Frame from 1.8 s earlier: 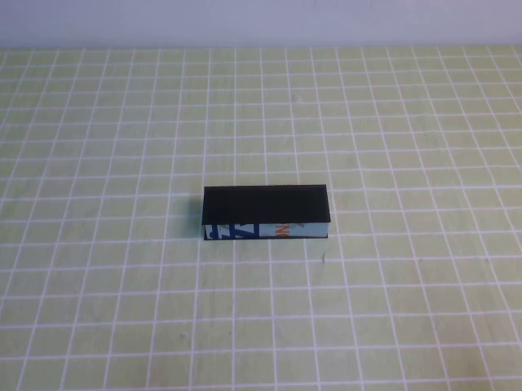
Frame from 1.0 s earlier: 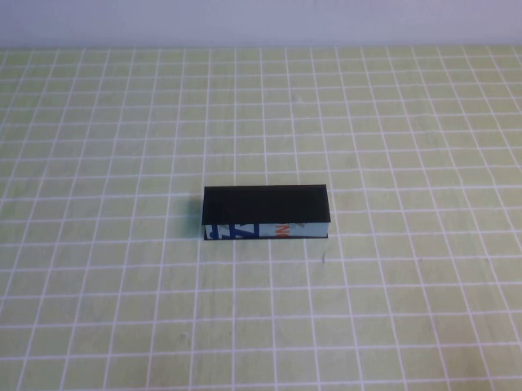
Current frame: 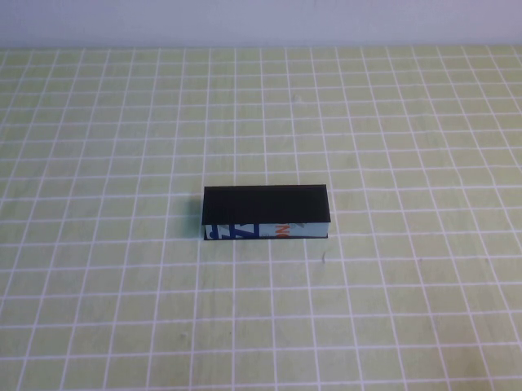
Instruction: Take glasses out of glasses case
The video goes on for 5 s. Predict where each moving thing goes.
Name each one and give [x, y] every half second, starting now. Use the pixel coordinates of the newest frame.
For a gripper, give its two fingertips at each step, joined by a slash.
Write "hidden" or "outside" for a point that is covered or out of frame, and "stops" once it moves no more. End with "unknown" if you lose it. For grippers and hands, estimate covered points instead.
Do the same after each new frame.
robot's left gripper: outside outside [78, 294]/[78, 294] [164, 195]/[164, 195] [218, 168]/[218, 168] [225, 179]/[225, 179] [225, 185]/[225, 185] [221, 184]/[221, 184] stops
robot's right gripper: outside outside outside outside outside outside outside [514, 246]/[514, 246] [324, 228]/[324, 228] [275, 243]/[281, 220] [255, 234]/[259, 211]

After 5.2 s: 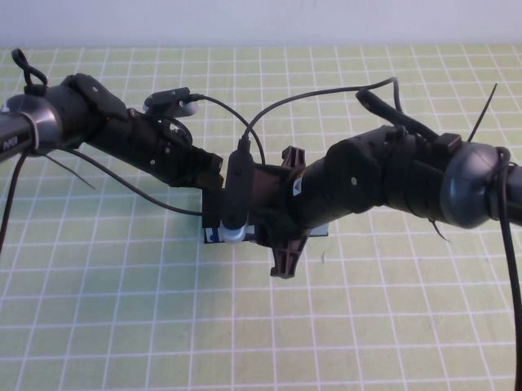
robot's left gripper: [220, 186]/[221, 186] [221, 186]/[221, 186] [221, 187]/[221, 187] [221, 188]/[221, 188] [220, 182]/[220, 182] [195, 97]/[195, 97] [193, 157]/[193, 157] [215, 163]/[215, 163] [225, 188]/[225, 188] stops
robot's right gripper: [255, 238]/[258, 215] [259, 240]/[261, 217] [257, 238]/[259, 216] [258, 226]/[259, 219] [257, 206]/[257, 205] [255, 191]/[255, 191] [263, 205]/[264, 201] [262, 222]/[265, 207] [262, 232]/[266, 208] [258, 243]/[261, 218] [259, 227]/[259, 222]

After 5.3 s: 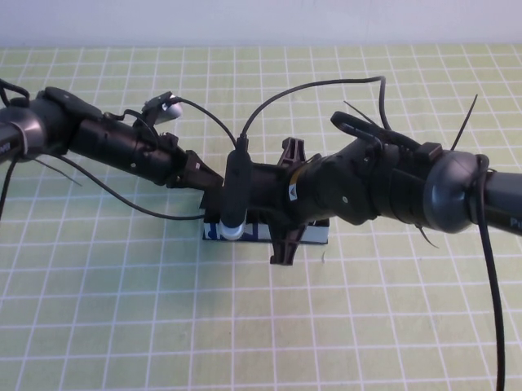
black glasses case with printed sides: [265, 215] [265, 215] [264, 215] [263, 216] [263, 216] [264, 212] [268, 201] [268, 202] [268, 210] stops
robot's left gripper: [222, 185]/[222, 185] [193, 129]/[193, 129] [208, 214]/[208, 214] [214, 197]/[214, 197] [218, 201]/[218, 201] [218, 203]/[218, 203] [218, 204]/[218, 204] [218, 205]/[218, 205] [218, 205]/[218, 205] [215, 200]/[215, 200] [219, 171]/[219, 171]
robot's right gripper: [260, 212]/[260, 209] [259, 206]/[259, 204] [258, 197]/[258, 196] [257, 195]/[257, 194] [246, 187]/[254, 173] [263, 222]/[263, 222] [275, 165]/[275, 165] [285, 177]/[285, 177] [285, 180]/[285, 180] [286, 185]/[286, 185] [286, 173]/[286, 173]

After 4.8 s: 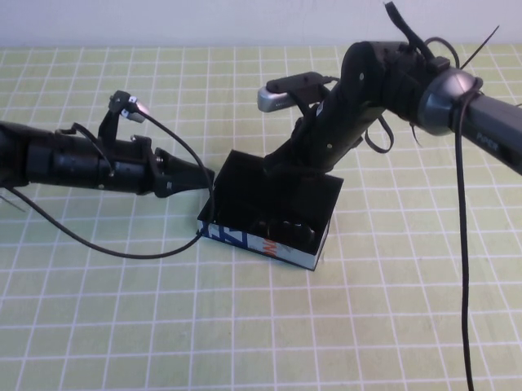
black-framed glasses: [266, 226] [266, 226] [266, 226] [266, 225] [266, 225] [266, 224] [267, 217] [297, 178] [339, 196] [385, 258] [394, 271]
robot's left gripper: [212, 178]/[212, 178] [230, 184]/[230, 184] [217, 187]/[217, 187] [216, 187]/[216, 187] [216, 187]/[216, 187] [216, 187]/[216, 187] [215, 187]/[215, 187] [208, 150]/[208, 150] [167, 97]/[167, 97] [121, 137]/[121, 137] [113, 150]/[113, 150]
robot's right gripper: [287, 181]/[287, 181] [260, 190]/[271, 182] [260, 218]/[270, 201] [258, 224]/[267, 204] [256, 220]/[265, 200] [261, 232]/[270, 212] [264, 224]/[266, 219] [275, 183]/[279, 178] [408, 179]/[415, 176] [389, 260]/[394, 260] [376, 267]/[399, 267]

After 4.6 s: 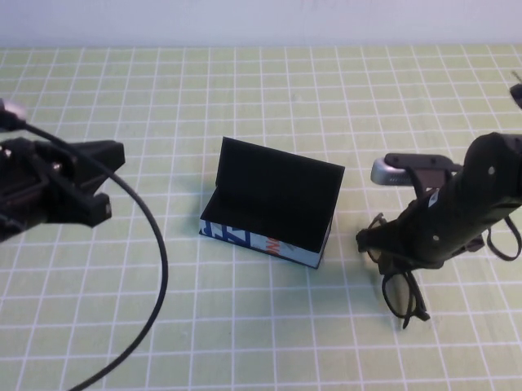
robot's left gripper: [119, 151]/[119, 151] [107, 148]/[107, 148] [89, 167]/[89, 167] [22, 279]/[22, 279] outside outside outside outside outside outside outside
robot's right gripper: [383, 267]/[389, 267] [379, 258]/[404, 258] [486, 271]/[491, 270] outside outside outside outside outside stops

